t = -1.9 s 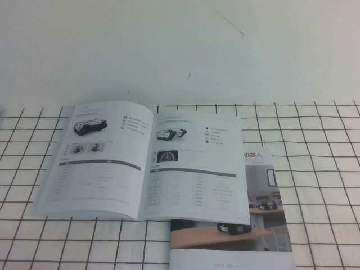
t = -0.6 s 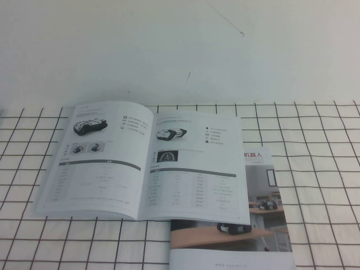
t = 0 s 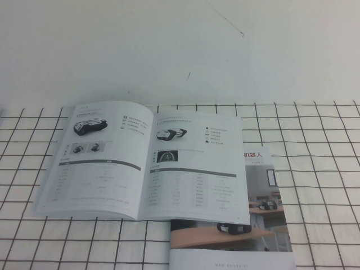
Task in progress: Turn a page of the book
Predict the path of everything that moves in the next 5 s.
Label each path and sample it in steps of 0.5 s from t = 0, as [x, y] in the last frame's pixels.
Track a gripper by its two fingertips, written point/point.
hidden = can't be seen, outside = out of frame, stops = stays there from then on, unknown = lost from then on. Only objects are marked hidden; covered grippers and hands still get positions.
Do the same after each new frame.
robot's left gripper: outside outside outside outside outside outside outside outside outside [40, 212]/[40, 212] [103, 143]/[103, 143]
robot's right gripper: outside outside outside outside outside outside outside outside outside outside [353, 189]/[353, 189]

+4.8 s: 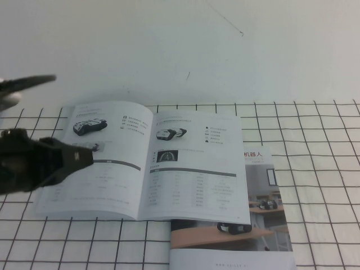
robot's left gripper: [90, 155]/[90, 155] [131, 152]/[131, 152] [131, 169]/[131, 169] [129, 184]/[129, 184] [131, 184]/[131, 184] stops
robot's right gripper: outside [303, 181]/[303, 181] [261, 165]/[262, 165] [237, 171]/[253, 173] [225, 168]/[242, 172] [224, 173]/[239, 178] [211, 157]/[225, 164] [224, 181]/[239, 185] [231, 173]/[247, 176] [225, 176]/[241, 181] [227, 182]/[244, 186]

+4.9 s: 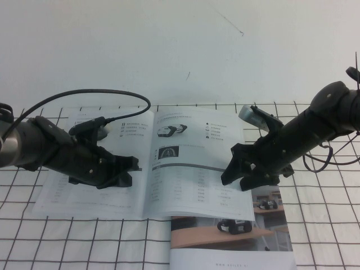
robot's right gripper: [224, 177]/[240, 182] [230, 185]/[247, 189] [230, 184]/[247, 189] [211, 163]/[226, 172] [200, 154]/[213, 163] [244, 167]/[261, 171] [230, 176]/[247, 180] [217, 170]/[232, 176] [207, 160]/[221, 168] [229, 159]/[245, 165] [234, 168]/[250, 173]

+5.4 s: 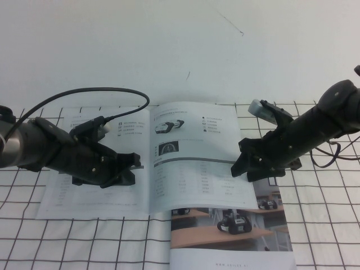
printed book page: [200, 156] [192, 146] [192, 142] [191, 138] [178, 132] [165, 127] [152, 121] [152, 120] [152, 120] [147, 121] [142, 123]
robot's left gripper: [136, 183]/[136, 183] [136, 183]/[136, 183] [136, 183]/[136, 183] [136, 183]/[136, 183] [136, 182]/[136, 182] [139, 179]/[139, 179] [139, 176]/[139, 176] [130, 135]/[130, 135] [119, 140]/[119, 140] [131, 151]/[131, 151] [137, 155]/[137, 155]
robot's right gripper: [233, 169]/[246, 173] [221, 161]/[232, 166] [210, 153]/[219, 159] [192, 137]/[199, 144] [184, 129]/[189, 137] [161, 105]/[167, 113] [147, 108]/[155, 115] [147, 108]/[154, 115] [147, 103]/[154, 110] [139, 107]/[147, 113] [134, 109]/[142, 115]

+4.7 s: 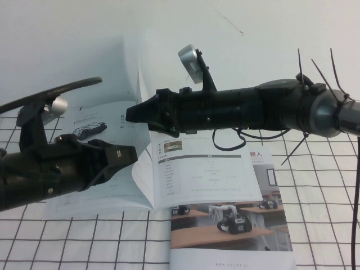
printed book page: [143, 123] [142, 123] [135, 128] [124, 129] [115, 131] [110, 135] [105, 139] [103, 150] [103, 154] [103, 157] [103, 157]
robot's left gripper: [136, 153]/[136, 153] [126, 147]/[126, 147] [90, 132]/[90, 132] [94, 139]/[94, 139] [95, 152]/[95, 152] [114, 145]/[114, 145] [123, 117]/[123, 117] [122, 135]/[123, 135] [134, 169]/[134, 169] [132, 170]/[132, 170] [115, 110]/[115, 110]
robot's right gripper: [134, 110]/[142, 116] [134, 109]/[142, 115] [124, 116]/[134, 120] [109, 130]/[119, 133] [89, 104]/[98, 107] [160, 61]/[161, 61] [133, 147]/[133, 147] [147, 147]/[147, 147] [193, 132]/[193, 132] [196, 163]/[196, 163] [223, 103]/[223, 103]

